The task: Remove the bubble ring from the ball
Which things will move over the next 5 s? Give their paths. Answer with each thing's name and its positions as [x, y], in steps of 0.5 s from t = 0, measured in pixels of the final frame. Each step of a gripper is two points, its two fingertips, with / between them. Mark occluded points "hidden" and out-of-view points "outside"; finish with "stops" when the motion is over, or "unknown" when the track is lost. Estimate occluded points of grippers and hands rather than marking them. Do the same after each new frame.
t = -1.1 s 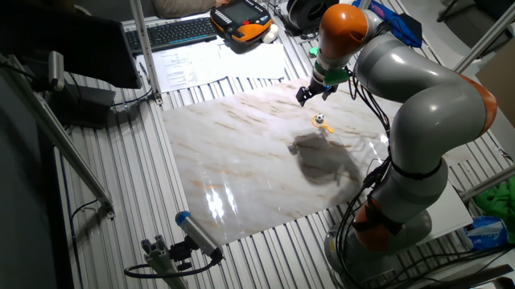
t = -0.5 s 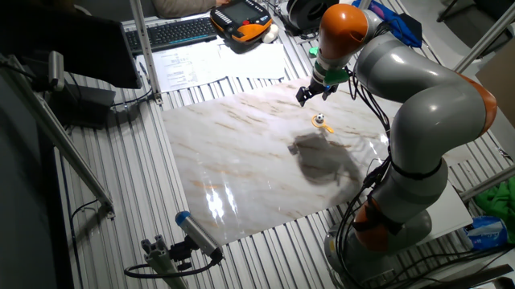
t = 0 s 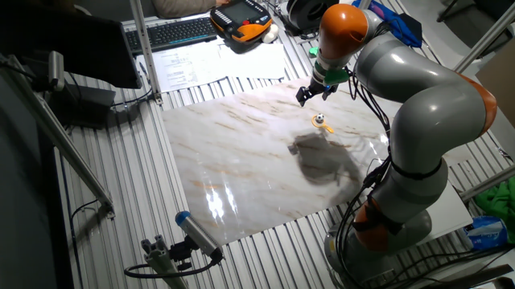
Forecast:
gripper: [301, 104]/[322, 99] [301, 104]/[322, 99] [304, 103]/[319, 102] [310, 104]/[316, 103] [320, 104]/[320, 104] [323, 107]/[325, 106] [326, 103]/[328, 103] stops

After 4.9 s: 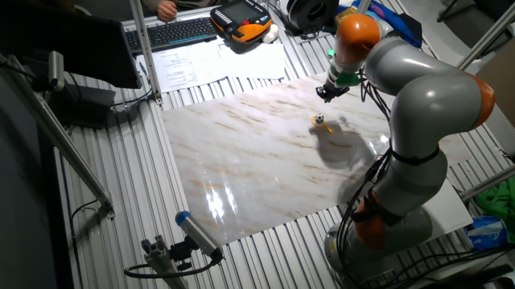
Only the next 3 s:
gripper: [325, 101]/[327, 101] [326, 101]/[328, 100] [331, 102]/[333, 101] [330, 110]/[336, 109] [325, 117]/[331, 116] [323, 121]/[331, 119] [322, 122]/[332, 119]

